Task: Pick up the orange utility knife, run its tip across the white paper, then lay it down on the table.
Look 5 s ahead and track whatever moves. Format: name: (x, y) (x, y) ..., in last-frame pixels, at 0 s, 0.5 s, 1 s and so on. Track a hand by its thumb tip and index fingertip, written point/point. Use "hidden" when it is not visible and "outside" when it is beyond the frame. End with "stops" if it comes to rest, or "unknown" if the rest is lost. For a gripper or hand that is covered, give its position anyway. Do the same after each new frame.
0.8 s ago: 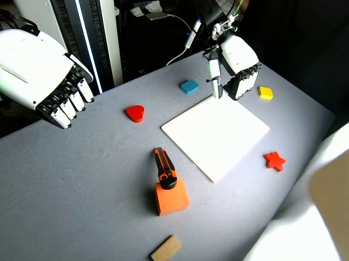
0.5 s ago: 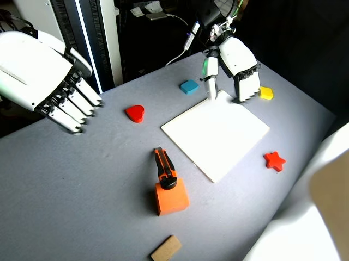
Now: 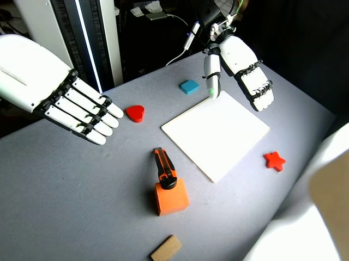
orange and black utility knife: (165, 169) (165, 169) (165, 169) (165, 169) (165, 169) (166, 168) (171, 161) (168, 154) (174, 142) (196, 134) (205, 132)
orange cube: (171, 197) (171, 197) (171, 197) (171, 197) (171, 197) (171, 197) (172, 196) (166, 199) (162, 201) stops
left robot hand: (76, 90)/(122, 115) (88, 130)/(144, 133) (104, 160)/(165, 147) (129, 164)/(183, 153) (147, 166)/(197, 157) (155, 173)/(203, 163) (164, 170)/(194, 163) (166, 172)/(176, 163) (180, 166)/(185, 151) (210, 151)/(201, 135) (222, 142)/(204, 127)
right robot hand: (213, 98)/(257, 110) (213, 99)/(256, 112) (211, 100)/(252, 114) (204, 103)/(245, 118) (203, 102)/(243, 118) (202, 103)/(242, 119) (200, 104)/(240, 120) (199, 104)/(240, 120) (200, 105)/(240, 120) (220, 109)/(260, 120) (245, 111)/(284, 118)

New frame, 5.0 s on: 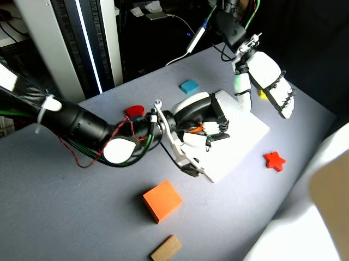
orange and black utility knife: (205, 131) (212, 126) (202, 130) (192, 133) (180, 136) (163, 135) (146, 134) (142, 148) (151, 146) (154, 144) (154, 144)
left robot hand: (222, 141)/(204, 126) (230, 132)/(211, 119) (220, 136)/(200, 122) (209, 139)/(188, 126) (195, 143)/(177, 130) (171, 150)/(166, 135) (148, 157)/(154, 141) (137, 164)/(153, 155) (144, 160)/(175, 150) (138, 159)/(165, 139) (129, 160)/(146, 133)
right robot hand: (246, 111)/(286, 118) (249, 111)/(287, 117) (248, 111)/(286, 117) (247, 111)/(285, 118) (239, 112)/(277, 120) (215, 114)/(253, 128) (191, 116)/(228, 136) (190, 116)/(228, 136) (191, 116)/(229, 136) (190, 116)/(220, 134) (188, 116)/(211, 132)

